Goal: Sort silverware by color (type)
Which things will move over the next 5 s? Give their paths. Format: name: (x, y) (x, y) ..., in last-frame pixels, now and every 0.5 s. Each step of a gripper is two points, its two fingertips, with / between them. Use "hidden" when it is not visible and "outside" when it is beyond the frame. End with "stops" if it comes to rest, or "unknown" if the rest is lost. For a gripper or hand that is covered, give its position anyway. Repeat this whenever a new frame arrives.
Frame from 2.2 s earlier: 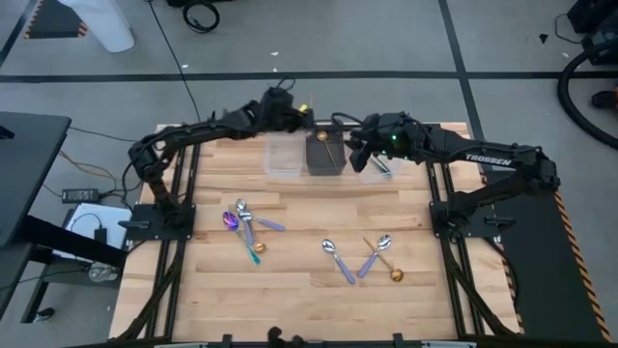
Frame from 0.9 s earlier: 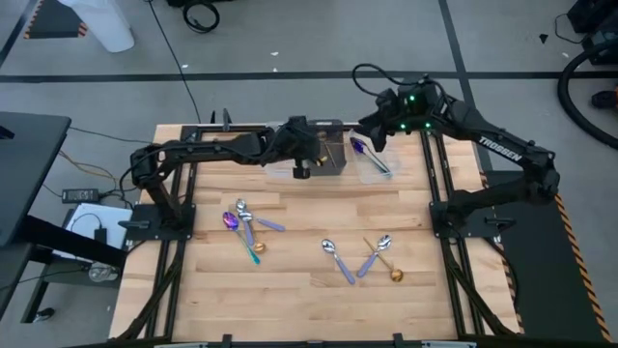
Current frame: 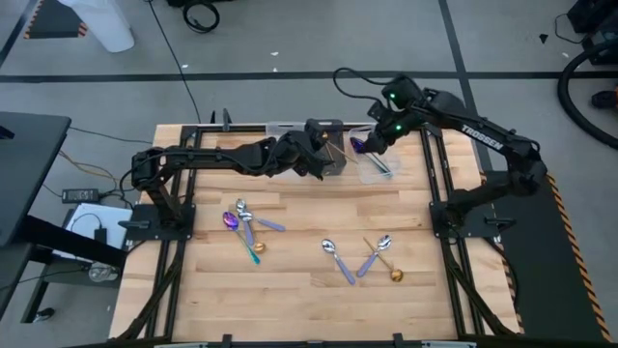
gold spoon: (335, 147) (335, 139) (335, 139) (335, 136) (337, 122) (336, 105) (334, 101) (332, 102) (334, 103) (334, 106) (330, 114)
robot's left gripper: (326, 139)/(326, 139) (331, 132)/(331, 133) (332, 134)/(331, 134) (335, 129)/(336, 136) (329, 132)/(336, 134) (334, 115)/(339, 114) (333, 106)/(340, 105) (335, 104)/(340, 104) (337, 104)/(338, 104) (337, 107)/(338, 107) (333, 117)/(334, 117)
robot's right gripper: (357, 152)/(361, 148) (347, 161)/(350, 159) (346, 157)/(347, 157) (346, 151)/(346, 151) (349, 141)/(349, 141) (346, 126)/(346, 126) (341, 123)/(342, 123) (340, 124)/(340, 124) (340, 128)/(340, 127) (340, 136)/(342, 132) (347, 137)/(354, 129)

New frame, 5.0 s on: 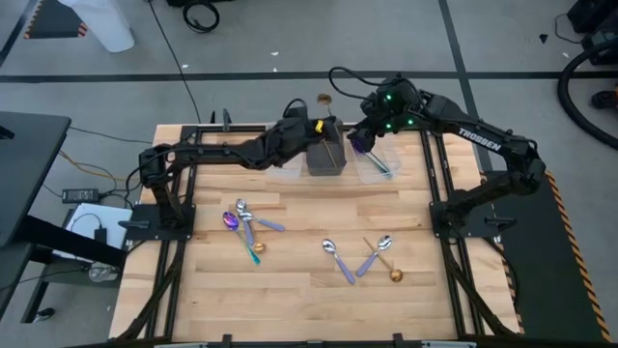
gold spoon: (330, 114) (323, 123) (326, 122) (326, 125) hidden (314, 148) stops
robot's left gripper: (333, 117)/(334, 117) (325, 127)/(326, 127) (329, 121)/(330, 121) (327, 128)/(328, 128) (319, 136)/(321, 136) (318, 142)/(320, 142) (319, 143)/(325, 145) (312, 163)/(319, 167) (324, 196)/(330, 199) (323, 239)/(331, 241) (287, 254)/(295, 257)
robot's right gripper: (347, 137)/(354, 129) (349, 141)/(356, 132) (351, 150)/(357, 140) (361, 141)/(367, 131) (362, 142)/(368, 132) (361, 146)/(367, 135) (361, 145)/(367, 134) (362, 146)/(369, 135) (371, 148)/(378, 137) (373, 151)/(379, 140) (375, 151)/(381, 140)

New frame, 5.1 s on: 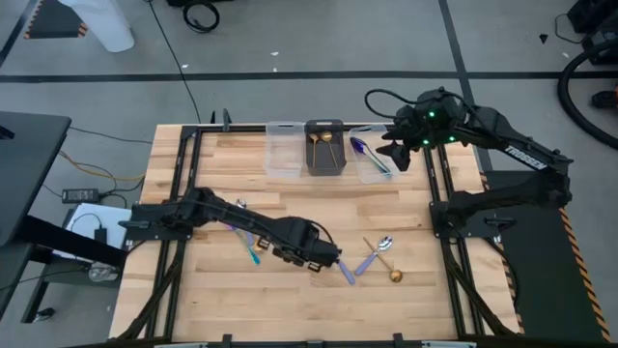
robot's left gripper: (286, 253)/(293, 256) (273, 237)/(276, 239) (257, 234)/(258, 234) (273, 241)/(274, 241) (280, 240)/(283, 242) (275, 264)/(276, 267) (276, 275)/(277, 278) (286, 277)/(287, 280) stops
robot's right gripper: (376, 151)/(381, 140) (376, 155)/(382, 143) (370, 155)/(376, 142) (358, 171)/(363, 158) (363, 205)/(367, 192) (381, 232)/(386, 219) (396, 246)/(402, 235) (391, 244)/(399, 236) (387, 247)/(394, 241) (385, 246)/(391, 240) (382, 237)/(385, 235)

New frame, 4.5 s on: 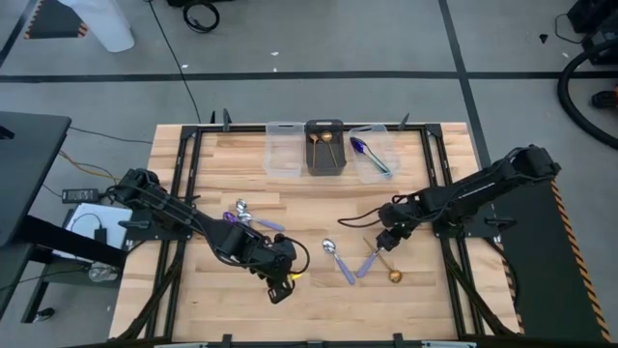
lavender-handled silver spoon: (374, 255) (373, 252) (372, 257) (357, 255) (343, 229) (341, 213) (340, 212) (339, 208) (339, 197) (340, 180) (322, 166)
robot's left gripper: (286, 277)/(287, 280) (286, 277)/(287, 280) (288, 274)/(289, 277) (311, 234)/(315, 238) (323, 221)/(331, 227) (333, 221)/(340, 227) (335, 220)/(338, 222) (336, 220)/(337, 221) (337, 206)/(338, 207) (339, 188)/(341, 189) (330, 168)/(332, 169)
robot's right gripper: (385, 246)/(391, 240) (382, 237)/(385, 235) (380, 237)/(380, 237) (366, 231)/(366, 231) (357, 207)/(357, 207) (356, 191)/(356, 191) (354, 192)/(354, 191) (353, 191)/(354, 190) (355, 184)/(356, 182) stops

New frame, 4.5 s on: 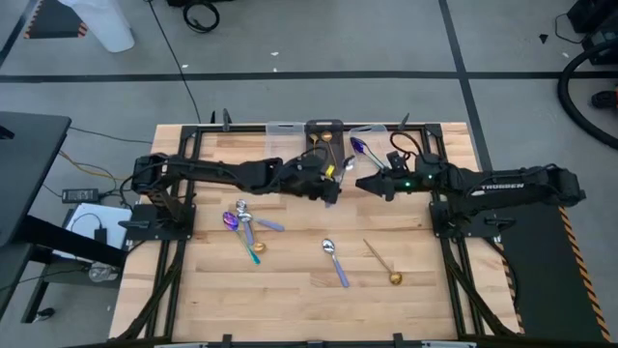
lavender-handled silver spoon: (340, 180) (322, 166) (303, 152) (288, 142) (286, 148) (286, 153) stops
robot's left gripper: (339, 188)/(341, 189) (330, 168)/(332, 169) (299, 155)/(301, 155) (288, 144)/(290, 145) (285, 154)/(287, 155) (283, 158)/(285, 159) (282, 157)/(286, 159) (274, 153)/(281, 155) (271, 178)/(279, 178) (271, 205)/(283, 203) (275, 227)/(288, 225)
robot's right gripper: (356, 183)/(356, 180) (356, 186)/(356, 182) (358, 188)/(359, 184) (358, 185)/(360, 180) (358, 183)/(360, 180) (358, 184)/(361, 181) (358, 184)/(361, 181) (358, 186)/(360, 183) (359, 191)/(360, 187) (360, 195)/(360, 191) (360, 196)/(360, 191)

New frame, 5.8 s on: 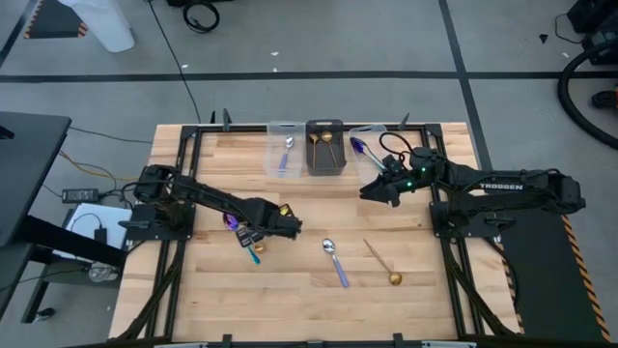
lavender-handled silver spoon: hidden (261, 221) (260, 222) (260, 225) (264, 230) (271, 229) (276, 229) (280, 228) (280, 228) (281, 227) (284, 208)
robot's left gripper: (264, 231)/(275, 225) (265, 225)/(275, 218) (259, 229)/(269, 222) (260, 229)/(265, 228) (262, 230)/(265, 231) (275, 223)/(275, 223) (277, 221)/(285, 222) (281, 215)/(289, 217) (280, 222)/(285, 224) (284, 222)/(284, 222) (285, 197)/(285, 197)

